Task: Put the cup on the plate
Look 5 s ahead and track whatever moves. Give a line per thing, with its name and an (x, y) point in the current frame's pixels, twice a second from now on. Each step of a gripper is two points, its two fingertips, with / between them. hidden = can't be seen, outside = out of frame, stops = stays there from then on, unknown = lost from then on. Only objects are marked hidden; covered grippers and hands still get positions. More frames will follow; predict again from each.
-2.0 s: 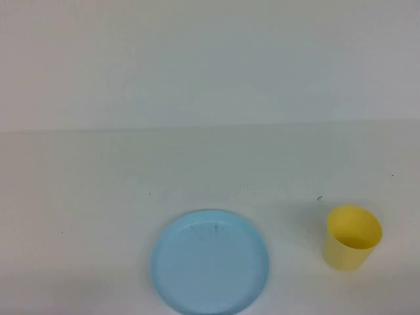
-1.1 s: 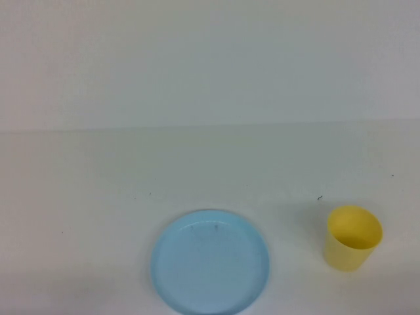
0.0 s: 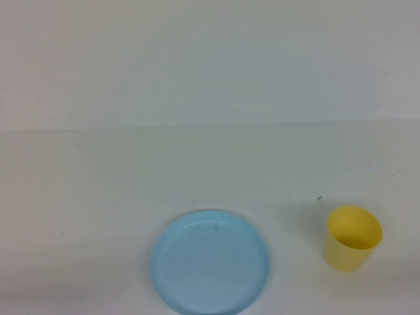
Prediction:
light blue plate: (210, 263) (210, 263) (210, 263) (210, 263) (210, 263) (210, 263) (210, 263) (210, 263) (207, 260) (223, 261) (243, 263)
robot's left gripper: outside outside outside outside (78, 192)/(78, 192) (144, 220)/(144, 220) (156, 226)/(177, 235) (151, 242)/(169, 249) (159, 244)/(161, 245) (199, 201)/(199, 201) (212, 225)/(219, 227)

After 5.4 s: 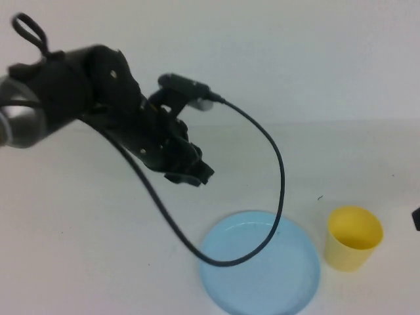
yellow cup: (352, 238) (352, 238) (350, 231) (345, 219) (307, 234) (262, 255) stops
robot's left gripper: (197, 178)/(205, 183) (148, 155)/(148, 155) (47, 159)/(48, 159) outside outside outside outside outside outside outside outside
robot's right gripper: outside (372, 219)/(399, 208) (367, 240)/(385, 232) (362, 221)/(364, 220) (271, 217)/(272, 216) (274, 239)/(275, 238) (268, 246)/(283, 233) (280, 203)/(300, 187) (295, 163)/(313, 150) (305, 248)/(305, 247) (368, 295)/(368, 295)

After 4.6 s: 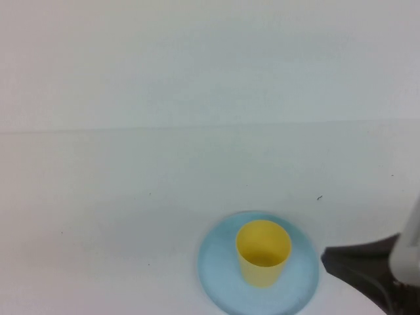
robot's right gripper: (321, 259)/(321, 258) (382, 300)/(382, 300) outside outside outside outside outside outside stops

